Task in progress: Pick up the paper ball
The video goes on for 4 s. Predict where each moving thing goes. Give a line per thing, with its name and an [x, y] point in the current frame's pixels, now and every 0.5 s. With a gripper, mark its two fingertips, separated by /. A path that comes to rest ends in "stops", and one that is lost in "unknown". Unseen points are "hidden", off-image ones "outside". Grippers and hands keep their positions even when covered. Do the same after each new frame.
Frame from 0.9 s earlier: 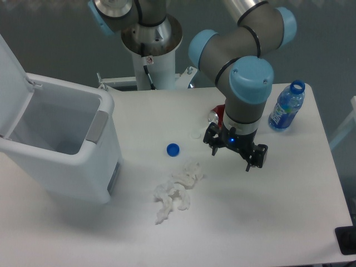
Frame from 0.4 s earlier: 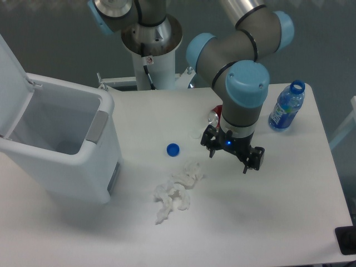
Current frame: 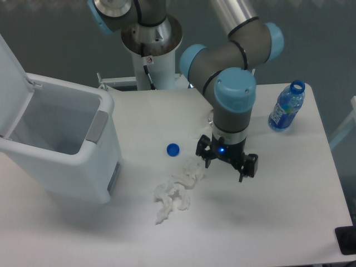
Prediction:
crumpled white paper ball: [164, 213] [164, 213] [164, 213] [164, 213] [164, 214] [164, 214] [166, 216] [178, 219] [204, 205]
gripper: [241, 179]/[209, 167] [204, 204]/[177, 187] [193, 207]/[168, 190] [183, 221]/[155, 208] [180, 220]/[155, 207] [172, 217]/[162, 212] [167, 216]/[167, 216] [175, 221]/[174, 220] [208, 202]/[208, 202]

